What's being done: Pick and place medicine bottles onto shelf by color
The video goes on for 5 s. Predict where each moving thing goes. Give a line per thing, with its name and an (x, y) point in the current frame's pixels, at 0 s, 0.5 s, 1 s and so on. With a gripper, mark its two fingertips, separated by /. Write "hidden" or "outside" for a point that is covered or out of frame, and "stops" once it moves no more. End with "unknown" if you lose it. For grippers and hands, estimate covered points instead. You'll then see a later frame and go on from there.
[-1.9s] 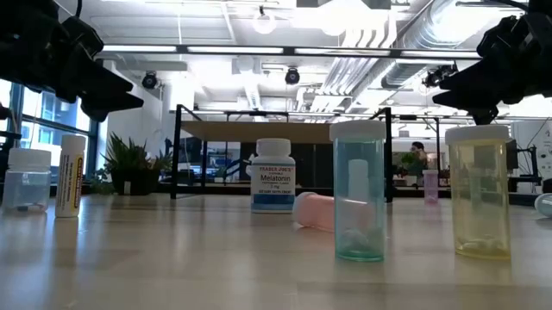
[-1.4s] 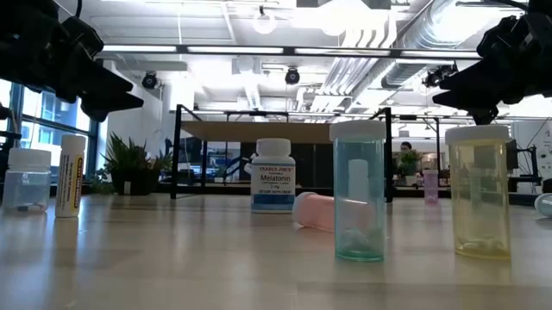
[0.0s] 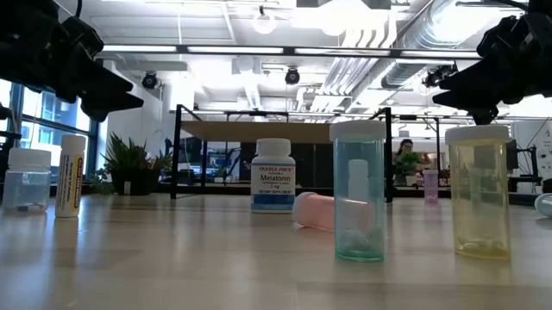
robot's right gripper: (438, 89)/(432, 102) (438, 89)/(432, 102) (438, 89)/(432, 102) (435, 80)/(430, 96) (428, 40)/(427, 58) (433, 28)/(435, 44) (436, 35)/(445, 46) (445, 72)/(459, 80) (430, 91)/(444, 98) (426, 99)/(440, 106) (415, 100)/(429, 107)

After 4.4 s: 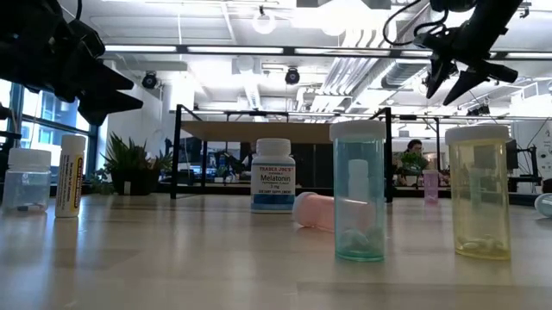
robot's right gripper: (428, 100)/(443, 106) (418, 100)/(432, 107) (418, 120)/(433, 124) (417, 143)/(433, 146) (426, 160)/(444, 161) (422, 164)/(439, 166) (418, 164)/(439, 166) (416, 164)/(438, 166) (427, 156)/(449, 158) (416, 156)/(437, 161) (418, 164)/(439, 168)

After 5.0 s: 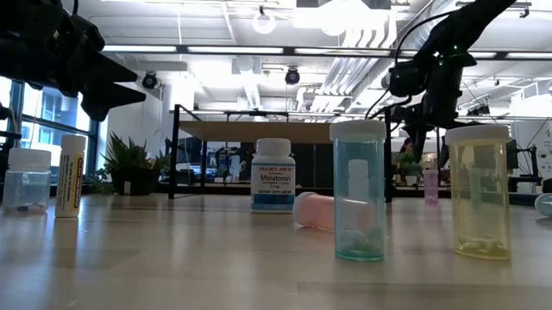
small purple pill bottle: (430, 187) (430, 187) (430, 187) (430, 187) (430, 187) (430, 187) (430, 187) (433, 187) (442, 178) (433, 140) (424, 102)
robot's right gripper: (418, 164)/(439, 168) (418, 164)/(439, 168) (420, 165)/(440, 169) (426, 165)/(440, 169) (425, 167)/(435, 170) (427, 172)/(435, 175) (428, 176)/(437, 178) (430, 177)/(435, 178) (447, 171)/(452, 172) (447, 139)/(453, 140) (427, 91)/(434, 92)

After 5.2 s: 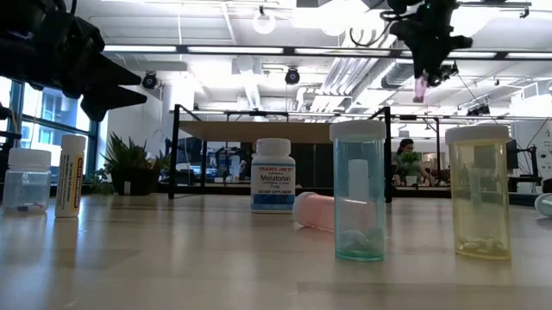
small purple pill bottle: (421, 87) (390, 82) (363, 86) (357, 99) (356, 106) (355, 107) (354, 109) stops
robot's right gripper: (418, 79)/(424, 80) (390, 69)/(396, 71) (360, 76)/(366, 79) (355, 90)/(361, 93) (355, 98)/(361, 101) (355, 100)/(361, 102) (352, 99)/(362, 103) (352, 99)/(362, 103) (351, 99)/(362, 102) (350, 97)/(361, 101) (352, 85)/(363, 90)

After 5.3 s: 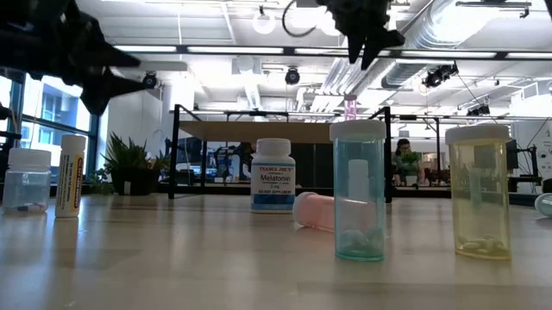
clear bottle with white cap: (28, 182) (28, 182) (28, 182) (28, 182) (28, 182) (28, 182) (28, 182) (28, 182) (31, 182) (85, 136) (152, 87)
robot's left gripper: (147, 86)/(141, 65) (148, 27)/(140, 3) (146, 24)/(135, 1) (108, 52)/(91, 24) (69, 69)/(49, 42) (43, 101)/(18, 80) (43, 137)/(16, 128) (46, 163)/(20, 163) (42, 168)/(28, 168) (68, 147)/(59, 143) (159, 78)/(160, 72)
robot's right gripper: (353, 64)/(364, 70) (364, 34)/(373, 40) (381, 10)/(391, 17) (385, 9)/(394, 16) stops

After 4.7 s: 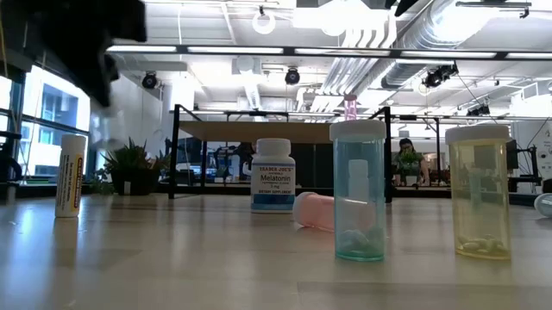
clear bottle with white cap: (106, 118) (182, 66) (203, 66) (206, 81) (210, 96) (213, 111) stops
robot's left gripper: (113, 115)/(109, 108) (182, 61)/(184, 57) (202, 60)/(206, 60) (216, 86)/(221, 85) (208, 105)/(213, 104) (212, 111)/(217, 109) (210, 112)/(217, 109) (209, 101)/(216, 97) (201, 62)/(208, 56) (191, 26)/(196, 9) (183, 38)/(187, 19)
robot's right gripper: (387, 10)/(396, 17) (387, 10)/(395, 17) (386, 10)/(395, 17) (386, 11)/(395, 17) (387, 11)/(396, 18) (387, 11)/(396, 18) (386, 10)/(395, 17) (381, 1)/(388, 11) (366, 2)/(372, 13) (340, 3)/(344, 20) outside/(323, 11)

